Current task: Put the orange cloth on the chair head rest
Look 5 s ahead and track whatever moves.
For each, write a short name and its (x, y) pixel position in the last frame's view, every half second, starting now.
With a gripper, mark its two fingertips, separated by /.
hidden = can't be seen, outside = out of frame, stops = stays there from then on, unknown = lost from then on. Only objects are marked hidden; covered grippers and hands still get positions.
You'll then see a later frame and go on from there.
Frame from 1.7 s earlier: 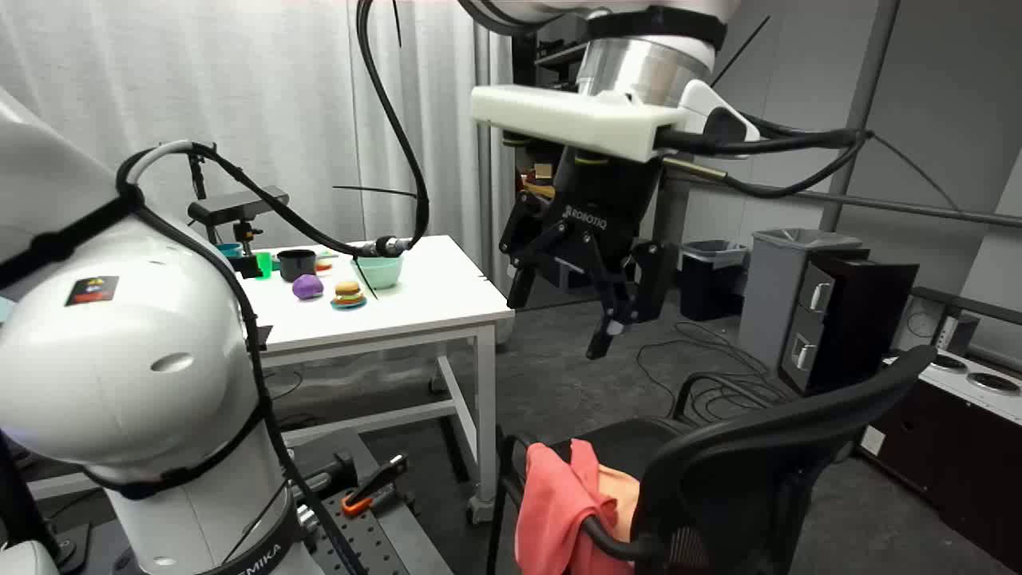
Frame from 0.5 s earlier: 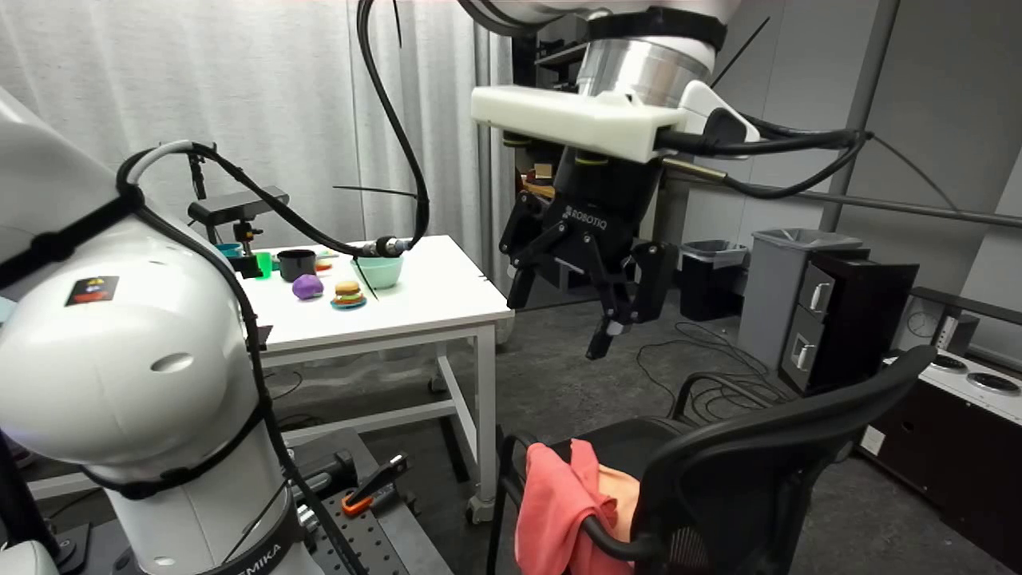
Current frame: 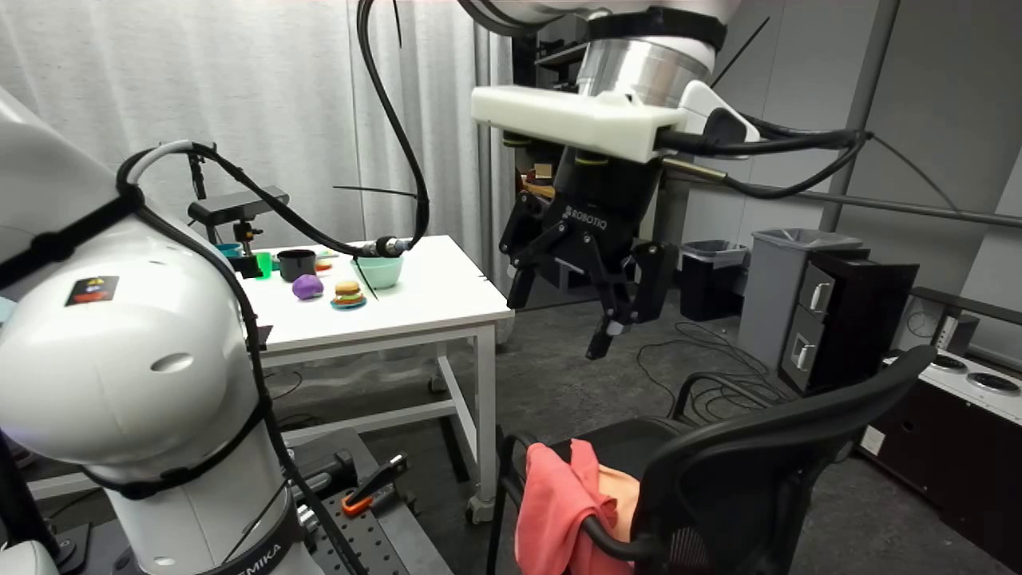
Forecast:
gripper: (596, 357)/(521, 312) (596, 357)/(521, 312) (609, 337)/(533, 305) (602, 322)/(537, 309) (596, 344)/(540, 333) (598, 361)/(545, 350) (594, 364)/(541, 352) (594, 386)/(544, 372) (593, 417)/(546, 401) (591, 445)/(546, 428) (597, 461)/(553, 442)

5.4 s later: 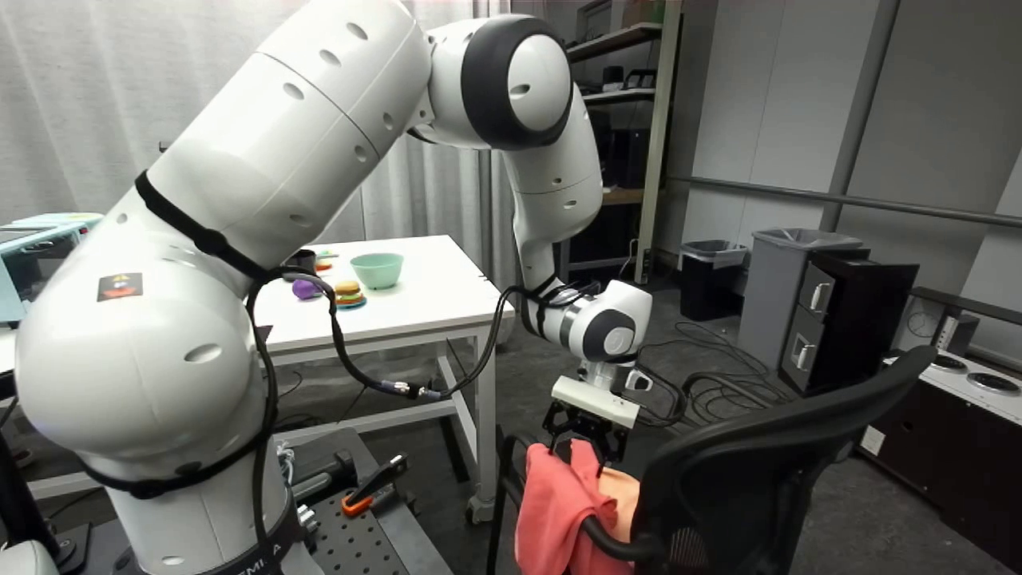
coral-orange cloth: (569, 514) (567, 514) (567, 517) (567, 513) (564, 500) (572, 462) (589, 409) (628, 364) (706, 345) (780, 329) (827, 335)
gripper: (596, 473)/(553, 453) (585, 471)/(560, 459) (575, 471)/(574, 471) (570, 459)/(569, 459) (567, 425)/(567, 424) (599, 365)/(599, 365) (626, 286)/(626, 286) (660, 231)/(660, 231) (746, 178)/(745, 178) (862, 117)/(861, 117) (931, 149)/(929, 149)

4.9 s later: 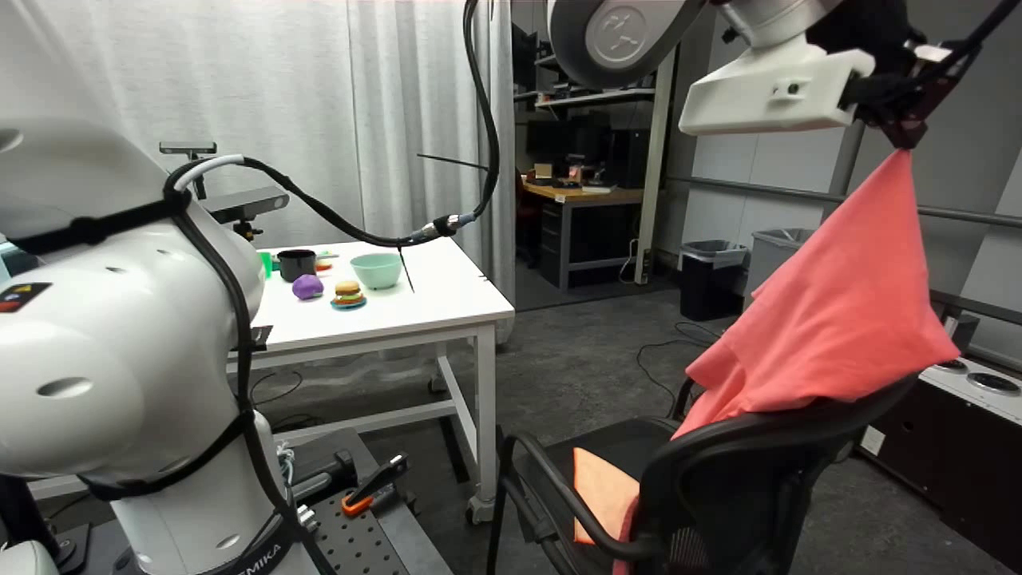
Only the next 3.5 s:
coral-orange cloth: (816, 329) (858, 352) (840, 457) (816, 458) stops
gripper: (913, 139)/(912, 139) outside outside outside/(946, 188) (903, 205)/(812, 178) (891, 230)/(798, 195) (882, 235)/(791, 200) (882, 235)/(791, 200)

